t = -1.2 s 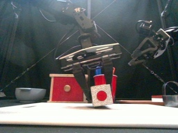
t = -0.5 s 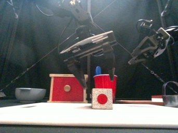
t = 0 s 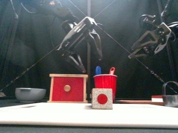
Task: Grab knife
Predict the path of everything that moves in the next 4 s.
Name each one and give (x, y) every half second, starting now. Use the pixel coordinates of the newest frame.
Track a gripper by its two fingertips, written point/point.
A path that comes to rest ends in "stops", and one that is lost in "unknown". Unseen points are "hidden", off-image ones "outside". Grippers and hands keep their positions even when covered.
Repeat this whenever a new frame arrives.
left gripper: (84, 72)/(100, 60) (79, 62)/(85, 49) (72, 58)/(73, 46) (67, 61)/(67, 50) (66, 59)/(66, 47) (65, 55)/(65, 44) (65, 52)/(65, 40) (63, 53)/(63, 41) (62, 55)/(61, 42)
right gripper: (129, 57)/(132, 49) (129, 59)/(129, 50) (133, 59)/(130, 50) (131, 59)/(126, 49) (128, 59)/(124, 50) (127, 60)/(122, 52) (125, 61)/(120, 54) (120, 69)/(115, 63) (117, 76)/(112, 70)

